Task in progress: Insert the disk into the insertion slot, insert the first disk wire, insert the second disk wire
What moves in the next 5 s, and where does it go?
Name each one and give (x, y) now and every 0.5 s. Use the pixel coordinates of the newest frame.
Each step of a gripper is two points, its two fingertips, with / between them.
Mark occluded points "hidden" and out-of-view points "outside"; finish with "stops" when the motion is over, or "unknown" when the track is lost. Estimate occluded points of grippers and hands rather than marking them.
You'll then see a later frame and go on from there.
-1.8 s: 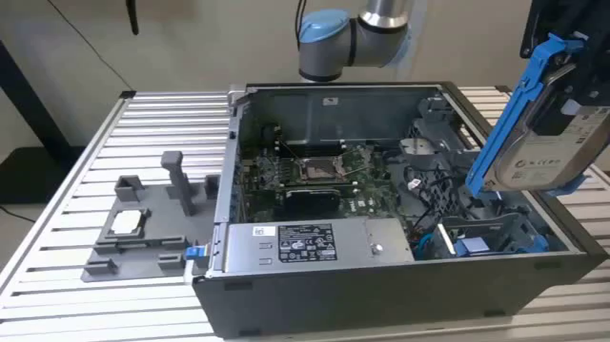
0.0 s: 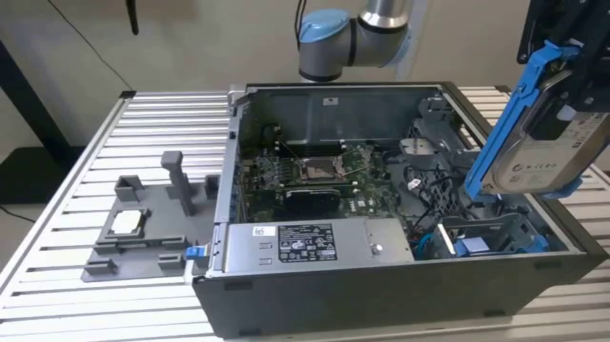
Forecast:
hard disk in blue caddy: (559, 127) (553, 134) (548, 142) (543, 149) (539, 155) (534, 162) (530, 168) (527, 173) (525, 177) (524, 180) (522, 183)
gripper: (524, 122)/(540, 137) (519, 129)/(534, 144) (515, 136)/(529, 152) (511, 143)/(525, 158) (508, 148)/(522, 164) (505, 155)/(518, 170) (502, 161)/(515, 176) (499, 166)/(511, 181) (496, 168)/(507, 184) (495, 170)/(506, 186) (493, 174)/(505, 190)

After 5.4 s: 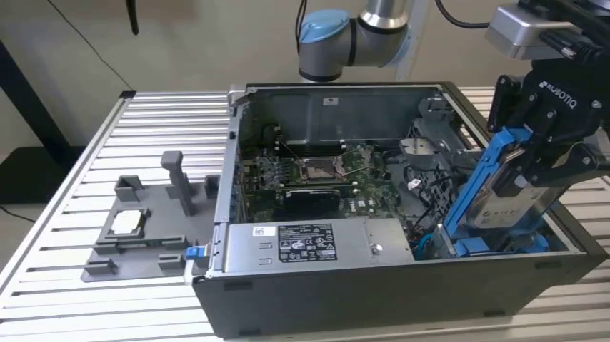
hard disk in blue caddy: (519, 187) (515, 193) (511, 199) (507, 204) (504, 209) (501, 213) (488, 230) (480, 243) (476, 250) stops
gripper: (492, 177)/(502, 193) (488, 182)/(499, 198) (485, 188)/(495, 203) (482, 193)/(492, 208) (479, 198)/(488, 213) (476, 202)/(486, 217) (476, 202)/(486, 218) (474, 197)/(489, 222) (474, 195)/(490, 220) (478, 188)/(493, 213) (483, 186)/(499, 210)

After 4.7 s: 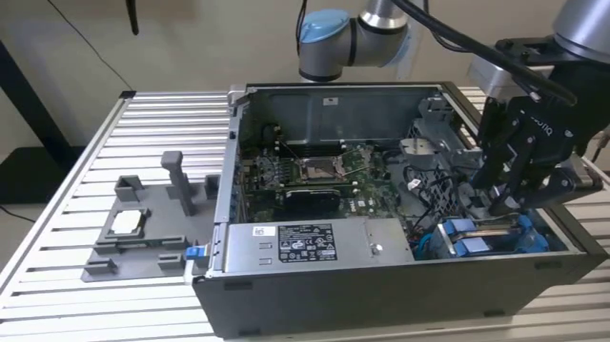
gripper: (479, 187)/(495, 211) (487, 185)/(504, 209) (493, 182)/(510, 206) (495, 178)/(513, 202) (495, 177)/(513, 201) (496, 176)/(514, 200) (498, 173)/(516, 196) stops

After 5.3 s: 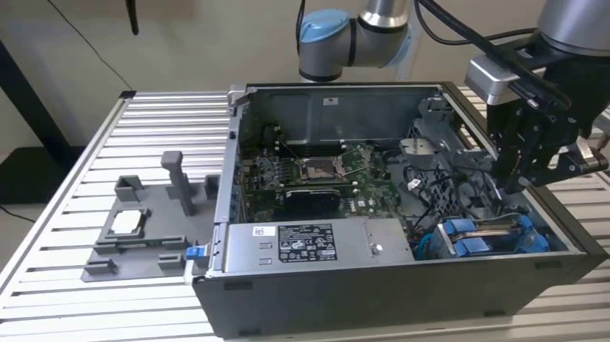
gripper: (496, 173)/(513, 193) (501, 180)/(506, 186) (501, 181)/(506, 186) (500, 181)/(505, 187) (500, 184)/(504, 189) (502, 187)/(507, 192) (502, 190)/(507, 196) (502, 193)/(506, 199) (502, 195)/(506, 201) stops

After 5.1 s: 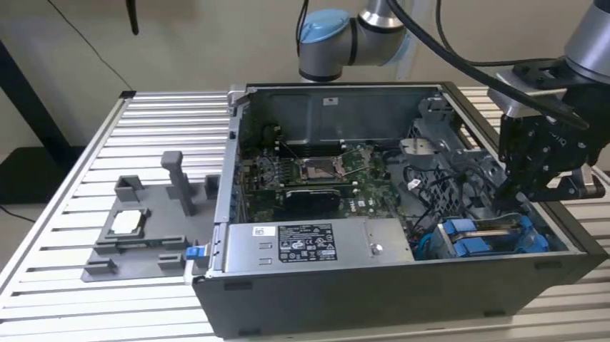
gripper: (502, 200)/(506, 205) (502, 201)/(506, 207) (503, 203)/(507, 209) (502, 206)/(506, 212) (501, 209)/(505, 215) (500, 212)/(504, 218) (499, 214)/(503, 220) (498, 217)/(501, 222) (497, 217)/(501, 223) (499, 210)/(506, 221) (507, 199)/(514, 210)

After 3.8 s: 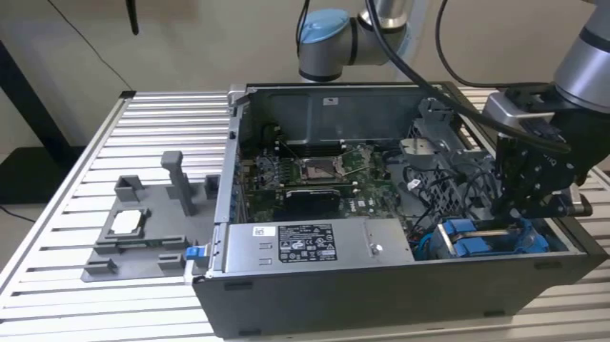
gripper: (497, 217)/(501, 223) (497, 216)/(502, 223) (504, 203)/(511, 214) (509, 196)/(517, 206) (509, 195)/(517, 205) (511, 188)/(518, 199) (508, 185)/(516, 196) (504, 185)/(511, 195) (499, 183)/(506, 193) (491, 181)/(498, 191) (484, 175)/(490, 185)

